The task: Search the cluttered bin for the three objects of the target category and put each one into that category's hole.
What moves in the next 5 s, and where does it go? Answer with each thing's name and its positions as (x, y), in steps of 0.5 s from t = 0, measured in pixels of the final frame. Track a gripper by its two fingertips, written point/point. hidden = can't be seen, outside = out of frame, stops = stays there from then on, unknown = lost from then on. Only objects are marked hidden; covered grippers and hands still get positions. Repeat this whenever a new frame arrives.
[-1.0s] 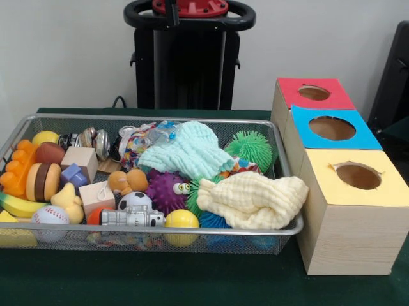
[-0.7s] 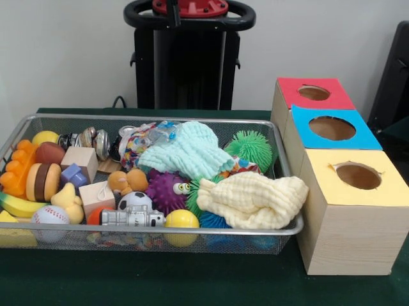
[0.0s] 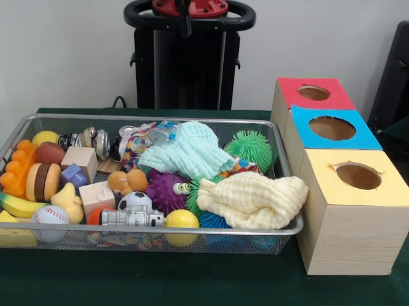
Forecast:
gripper: (190, 34)/(190, 34) (192, 51)/(192, 51) (190, 83)/(190, 83) (181, 102)/(181, 102) (181, 103)/(177, 108) (181, 103)/(175, 109) (173, 102)/(165, 108) (159, 96)/(142, 102) (129, 91)/(103, 94) (155, 102)/(132, 105) (172, 92)/(159, 99)

